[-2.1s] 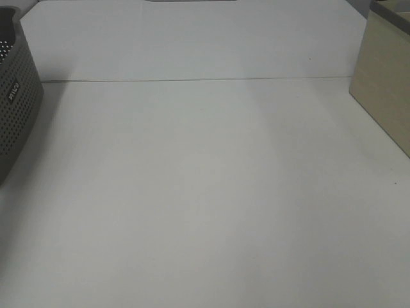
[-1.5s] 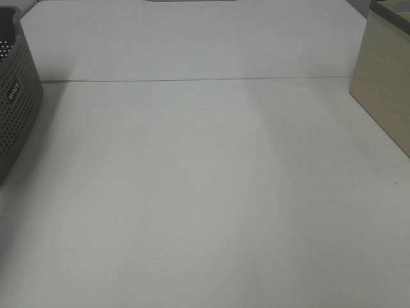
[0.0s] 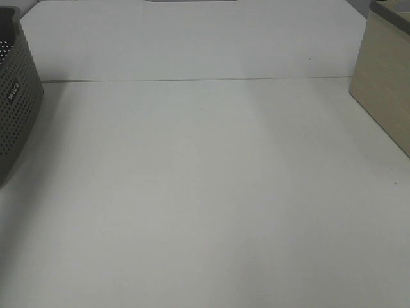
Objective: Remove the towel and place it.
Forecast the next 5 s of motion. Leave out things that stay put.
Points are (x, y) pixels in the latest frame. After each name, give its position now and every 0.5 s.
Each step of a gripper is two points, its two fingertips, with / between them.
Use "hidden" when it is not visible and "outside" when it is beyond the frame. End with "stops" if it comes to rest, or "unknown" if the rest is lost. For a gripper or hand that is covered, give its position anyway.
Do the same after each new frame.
blue towel: hidden hidden (28, 32) (55, 39) (73, 42) (78, 43) (77, 44) (82, 43) (91, 40) (100, 36) (107, 33)
right gripper: outside outside outside (284, 89)/(299, 65) (240, 74)/(251, 49) (173, 48)/(185, 21) (128, 44)/(144, 21) (132, 44)/(140, 34) (155, 37)/(157, 33) (181, 30)/(181, 25) outside

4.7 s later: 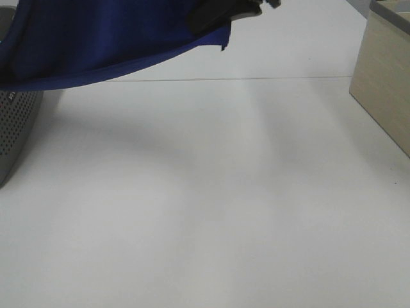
blue towel: (102, 35) (113, 34) (178, 65) (251, 63) (233, 60) (215, 57) (200, 55) (195, 50) (182, 46) (171, 48) (173, 48)

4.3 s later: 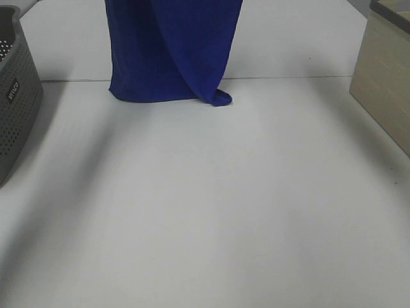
blue towel: (170, 47) (173, 48) (175, 48) (174, 51) (169, 66) (171, 116) (176, 181) (196, 222) (194, 222) stops
right gripper: outside outside outside outside outside (308, 70)/(313, 74) (321, 147)/(327, 152) outside outside outside outside

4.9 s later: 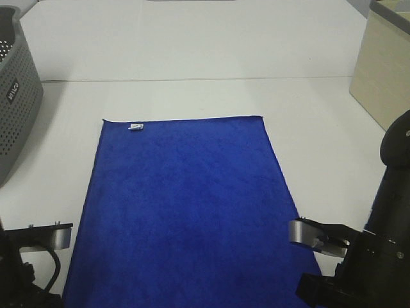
left gripper: outside outside outside outside outside outside outside (53, 252)/(91, 257) (42, 138)/(78, 143) (47, 116)/(79, 114) (62, 120)/(92, 118)
right gripper: outside outside outside outside outside outside outside (299, 246)/(334, 241) (278, 121)/(312, 124) (278, 97)/(307, 102) (273, 108)/(299, 110)

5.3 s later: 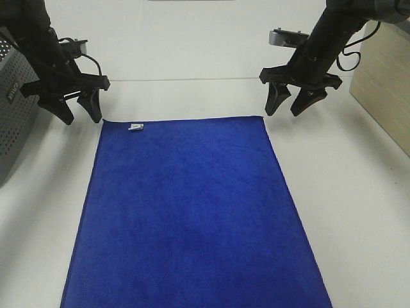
blue towel: (192, 222) (192, 222) (192, 222) (192, 222) (192, 222) (193, 222) (193, 222) (194, 221) (194, 217) (195, 209) (194, 197)
left gripper: (69, 124)/(97, 122) (69, 129)/(98, 127) (71, 137)/(99, 135) (81, 137)/(108, 135) (92, 136)/(119, 133) (103, 135)/(122, 133) (114, 135)/(124, 133) (123, 131)/(127, 130) (126, 115)/(129, 114) (127, 95)/(131, 93) (128, 71)/(132, 70)
right gripper: (269, 115)/(295, 116) (268, 121)/(294, 121) (266, 126)/(292, 126) (260, 126)/(285, 127) (253, 125)/(277, 128) (251, 126)/(268, 128) (249, 127)/(258, 128) (247, 125)/(250, 125) (247, 110)/(250, 111) (246, 88)/(250, 89) (245, 63)/(249, 64)

